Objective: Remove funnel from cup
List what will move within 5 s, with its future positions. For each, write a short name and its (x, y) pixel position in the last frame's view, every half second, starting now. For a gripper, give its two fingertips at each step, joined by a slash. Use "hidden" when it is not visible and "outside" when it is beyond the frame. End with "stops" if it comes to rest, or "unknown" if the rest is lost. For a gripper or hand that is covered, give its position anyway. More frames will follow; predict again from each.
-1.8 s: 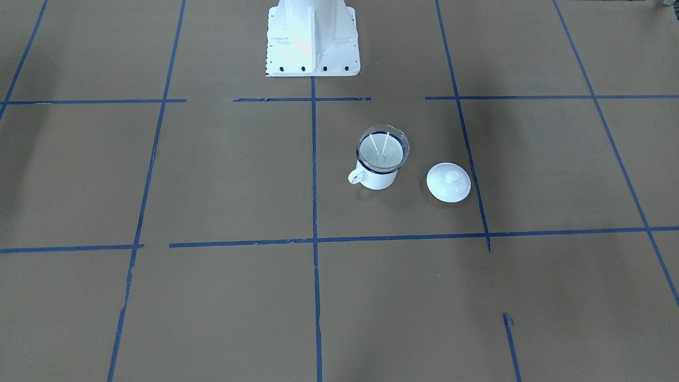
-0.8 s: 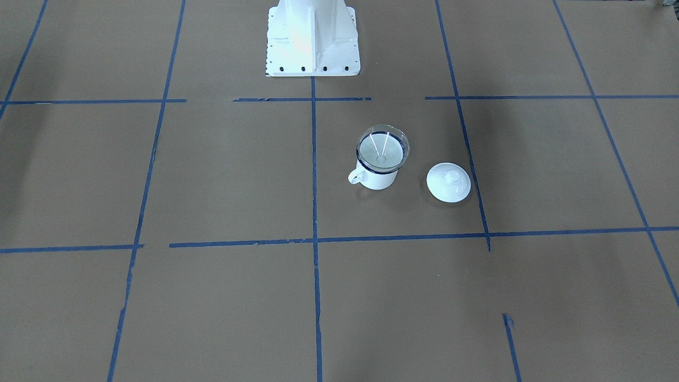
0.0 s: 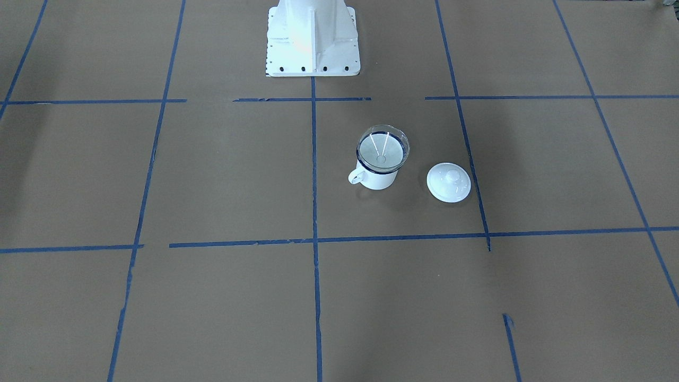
clear plastic funnel: (382, 151) (382, 151) (382, 151) (382, 151) (381, 149) (379, 147) (377, 145) (386, 139) (404, 130) (421, 121) (435, 169)
robot's left gripper: outside (631, 143)/(581, 135) (515, 151)/(468, 145) (449, 153)/(409, 149) (426, 150)/(396, 148) (414, 149)/(396, 147) (403, 146)/(401, 146) (404, 142)/(401, 142) (423, 133)/(421, 133) (455, 120)/(452, 120) (468, 179)/(465, 178)

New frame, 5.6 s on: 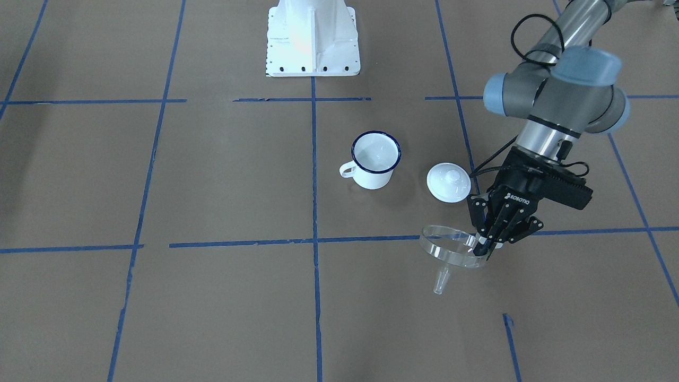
clear plastic funnel: (452, 251) (443, 255) (433, 258) (430, 262) (433, 266) (436, 267) (437, 267) stops
robot's left gripper: (481, 256)/(478, 255) (450, 256)/(448, 255) (446, 255)/(444, 254) (457, 261)/(454, 260) (460, 263)/(457, 263) (474, 262)/(445, 258) (481, 239)/(445, 230) (495, 194)/(460, 184) (488, 177)/(451, 173) (480, 173)/(443, 172) (478, 179)/(442, 178)

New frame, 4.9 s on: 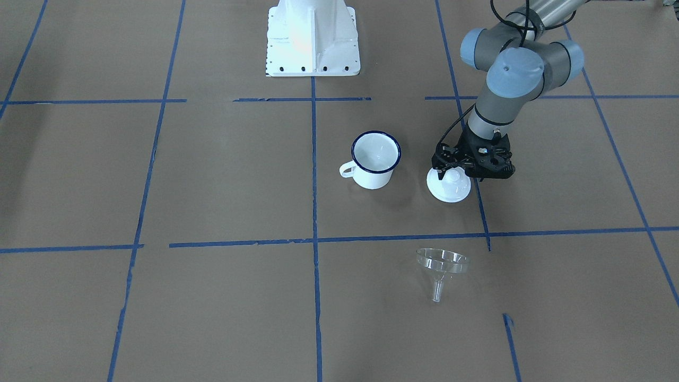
clear plastic funnel: (441, 267) (444, 268) (446, 268) (450, 270) (455, 271) stops
white round lid: (449, 183) (449, 183) (449, 183) (448, 183) (448, 183) (440, 165) (430, 142) (418, 128) (399, 137) (380, 146) (376, 149)
robot's left gripper: (478, 179)/(442, 177) (475, 180)/(444, 179) (470, 181)/(446, 180) (465, 178)/(445, 177) (461, 179)/(447, 178) (459, 169)/(445, 168) (463, 132)/(447, 132) (421, 117)/(404, 118) (393, 131)/(378, 132) (388, 140)/(373, 141) (390, 141)/(375, 143)

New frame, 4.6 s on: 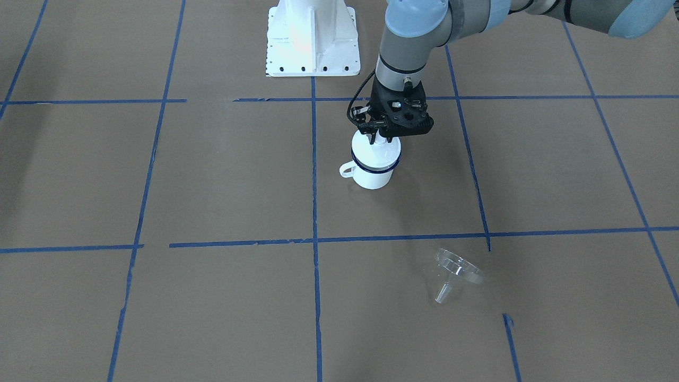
robot's left gripper: (388, 140)/(373, 142) (390, 141)/(375, 143) (389, 142)/(375, 143) (390, 141)/(374, 143) (402, 135)/(363, 139) (408, 130)/(367, 131) (471, 156)/(424, 152) (605, 170)/(551, 162) outside outside outside

